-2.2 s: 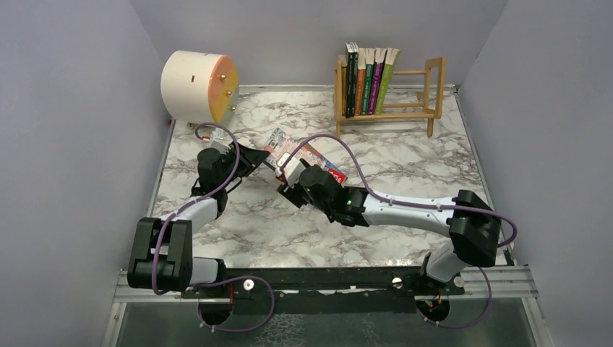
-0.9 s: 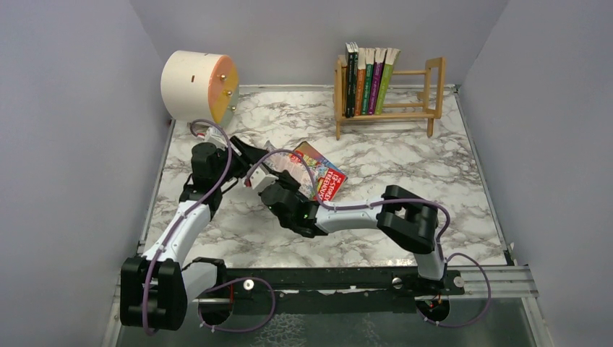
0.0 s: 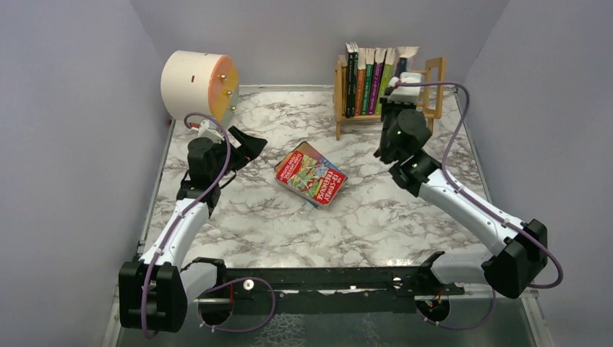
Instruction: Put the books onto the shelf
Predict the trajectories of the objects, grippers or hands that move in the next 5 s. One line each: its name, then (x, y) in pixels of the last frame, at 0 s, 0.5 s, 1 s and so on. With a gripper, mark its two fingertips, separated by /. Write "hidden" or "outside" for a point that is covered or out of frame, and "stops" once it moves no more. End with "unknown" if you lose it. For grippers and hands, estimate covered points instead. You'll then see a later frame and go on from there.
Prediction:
floral book with dark spine: (404, 69) (421, 57) (408, 71) (398, 79) (398, 79) (397, 79) stops
robot's right gripper: (395, 91)/(400, 91) (417, 69)/(421, 70) (404, 80)/(408, 80) (393, 79)/(397, 80) (392, 81)/(395, 82) (389, 80)/(392, 81) (386, 83)/(391, 83) (383, 93)/(393, 93) (386, 80)/(393, 81) (393, 75)/(396, 75) (390, 64)/(394, 64)

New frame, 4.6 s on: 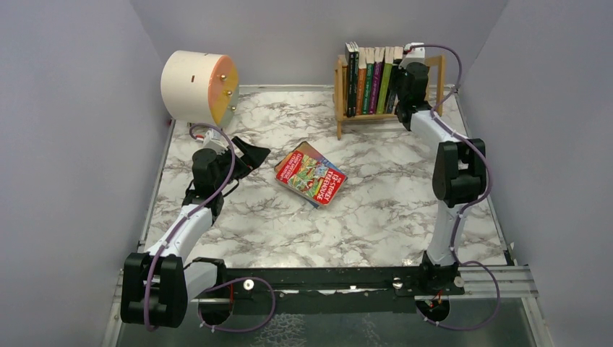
robot's right gripper: (392, 71)/(395, 71) (390, 64)/(394, 64) (390, 66)/(393, 66) (388, 68)/(392, 68) (389, 75)/(392, 75) (388, 82)/(392, 82) (381, 92)/(388, 92) (375, 112)/(384, 112) (384, 101)/(393, 102) (387, 90)/(403, 93) (383, 97)/(396, 100)

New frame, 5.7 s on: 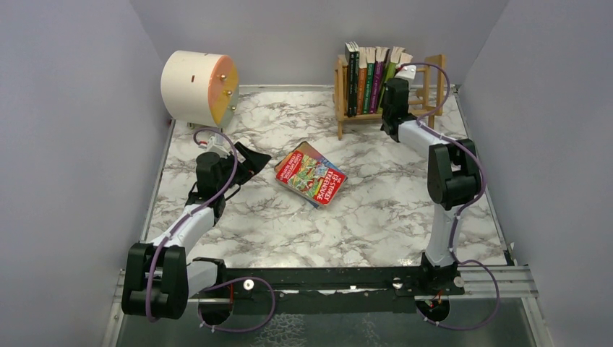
floral book with dark spine: (398, 82) (399, 75) (400, 67) (400, 65) (397, 82) stops
robot's right gripper: (391, 95)/(395, 96) (402, 60)/(407, 60) (396, 64)/(400, 64) (394, 80)/(398, 81) (394, 98)/(398, 98) (393, 85)/(396, 85) (390, 93)/(394, 93) (386, 96)/(390, 96) (382, 99)/(393, 99) (385, 90)/(396, 90) (391, 79)/(404, 80)

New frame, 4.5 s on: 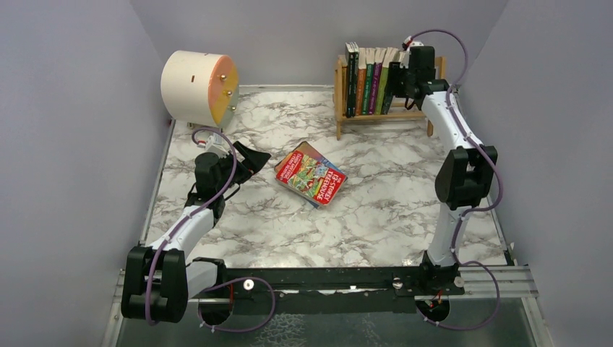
robot's right gripper: (385, 90)/(396, 90) (391, 79)/(404, 80) (385, 94)/(398, 95) (387, 93)/(399, 94) (395, 80)/(405, 81) (386, 79)/(395, 80) (386, 81)/(395, 82) (386, 69)/(396, 71) (383, 71)/(392, 71) (376, 79)/(385, 79) (369, 82)/(382, 82)

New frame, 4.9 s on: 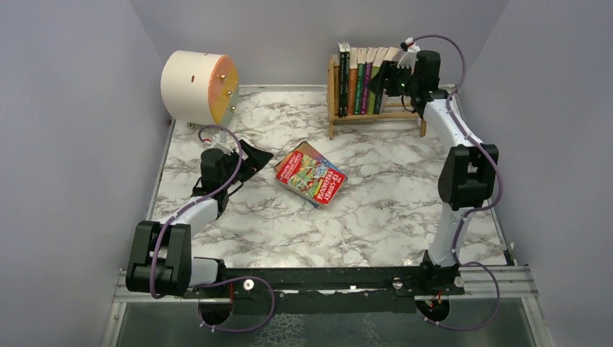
robot's left gripper: (260, 163)/(271, 154) (260, 163)/(271, 154) (260, 163)/(271, 154) (261, 164)/(272, 155) (261, 163)/(273, 155) (261, 162)/(273, 154) (261, 161)/(272, 153) (263, 165)/(274, 156) (267, 181)/(277, 171) (279, 187)/(290, 179) (287, 185)/(297, 176)
robot's right gripper: (367, 85)/(380, 85) (390, 72)/(405, 75) (396, 71)/(411, 76) (400, 78)/(415, 82) (392, 82)/(405, 84) (388, 81)/(402, 82) (400, 75)/(414, 79) (366, 74)/(382, 73) (309, 155)/(323, 144) (318, 165)/(333, 157) (324, 167)/(339, 160)

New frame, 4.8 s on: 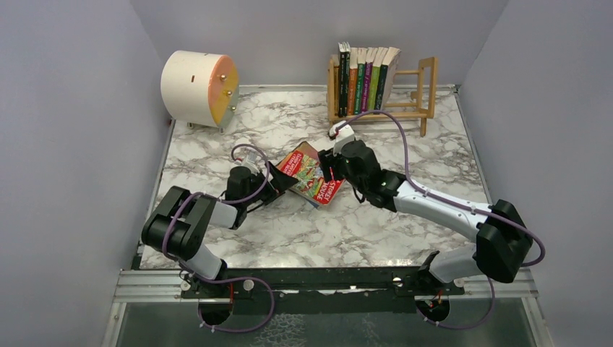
red illustrated book: (311, 175) (311, 177) (310, 172) (308, 158) (305, 144) (304, 143) (303, 146) (301, 147) (300, 145) (299, 144) hidden
robot's left gripper: (285, 189)/(297, 180) (292, 178)/(292, 177) (291, 165)/(291, 165) (289, 146)/(289, 146) (287, 131)/(287, 130) (282, 140)/(283, 139) (283, 137)/(283, 137) (283, 138)/(283, 137) (278, 139)/(283, 132) (260, 122)/(270, 111) (260, 121)/(270, 109)
robot's right gripper: (321, 163)/(337, 156) (326, 169)/(342, 162) (333, 169)/(350, 162) (337, 169)/(352, 158) (318, 178)/(331, 164) (302, 167)/(315, 152) (291, 168)/(303, 153) (300, 162)/(309, 152) (306, 158)/(307, 158) (308, 145)/(309, 144) (303, 144)/(304, 143)

